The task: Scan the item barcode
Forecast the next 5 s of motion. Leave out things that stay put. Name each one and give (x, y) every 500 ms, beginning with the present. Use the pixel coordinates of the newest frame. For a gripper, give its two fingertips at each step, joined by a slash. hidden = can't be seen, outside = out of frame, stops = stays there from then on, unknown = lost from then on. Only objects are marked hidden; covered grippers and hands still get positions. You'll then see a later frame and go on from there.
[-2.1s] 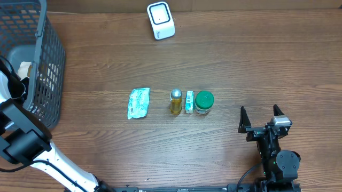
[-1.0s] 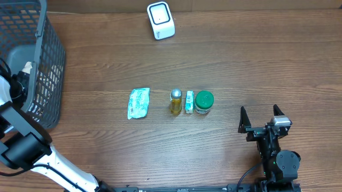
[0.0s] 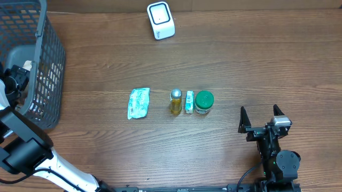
brown and cream snack pouch: (34, 86) (32, 84) (31, 84) (32, 86) (32, 89) (33, 90) (33, 90) (32, 87) (29, 83) (54, 77) (85, 71)
robot's left gripper: (17, 101)/(29, 78) (25, 102)/(37, 80) (25, 102)/(39, 82) (27, 105)/(43, 91) (21, 96)/(31, 88) (6, 91)/(32, 78) (21, 99)/(46, 90) (34, 97)/(43, 93) (31, 92)/(38, 88) outside (56, 54)/(65, 51)

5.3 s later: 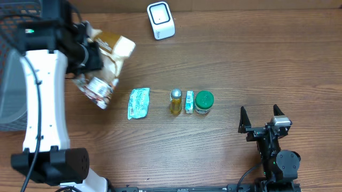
brown and cream snack pouch: (104, 68) (107, 78) (107, 80) (108, 81) (109, 82) (113, 92) (115, 98) stops
robot's left gripper: (94, 67)/(103, 65) (110, 95)/(119, 93) (110, 102)/(119, 100) (80, 80)/(97, 75) (91, 79)/(108, 73) (103, 100)/(115, 96) (93, 88)/(107, 83) (79, 96)/(108, 86) stops

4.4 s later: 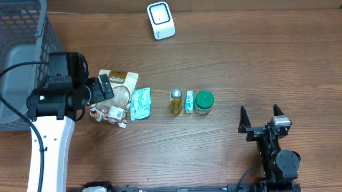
robot's right gripper: (243, 108)/(272, 105) (243, 108)/(272, 105) (243, 108)/(272, 105) (243, 108)/(272, 105) (243, 108)/(272, 105) (244, 107)/(273, 105) (239, 109)/(265, 105) (252, 80)/(281, 78) (220, 72)/(239, 78) (196, 81)/(215, 86) (170, 81)/(193, 80)

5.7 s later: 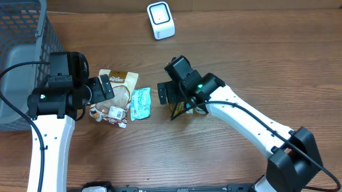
yellow bottle with silver cap: (176, 102) (176, 102) (176, 102) (176, 102) (176, 102) (176, 102) (176, 102) (176, 93) (176, 84) (176, 77) (176, 79)
robot's right gripper: (161, 93)/(187, 90) (166, 96)/(192, 93) (166, 96)/(192, 93) (169, 94)/(188, 93) (169, 98)/(188, 96) (170, 97)/(185, 95) (174, 96)/(182, 95) (172, 76)/(180, 76) (183, 61)/(187, 63) (181, 66)/(183, 68) (181, 67)/(184, 69)

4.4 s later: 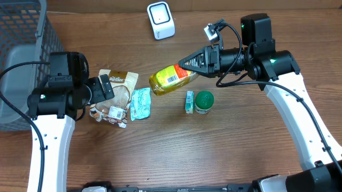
yellow bottle with silver cap: (176, 77) (176, 79) (175, 81) (175, 78) (177, 52) (179, 27) hidden hidden hidden hidden (162, 4)
robot's right gripper: (181, 65)/(183, 67) (181, 67)/(184, 69) (181, 66)/(184, 68) (171, 80)/(178, 80) (181, 71)/(189, 70) (176, 19)/(186, 17) (153, 30)/(159, 24) (154, 13)/(159, 7) (161, 1)/outside (157, 5)/outside (157, 7)/(161, 1)

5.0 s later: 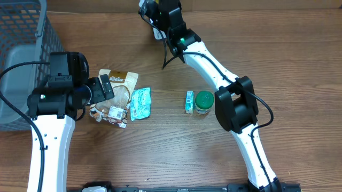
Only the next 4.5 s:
yellow bottle with silver cap: (162, 4) (164, 7) hidden hidden hidden (269, 57) (277, 62) (280, 66) (281, 67) hidden
robot's right gripper: (157, 7)/(161, 1) (158, 11)/(161, 5) (158, 12)/(163, 4) outside (220, 30)/(229, 29) (274, 44)/(283, 47) (285, 52)/(294, 56) (276, 57)/(295, 65) (276, 40)/(300, 53) (229, 43)/(254, 52)

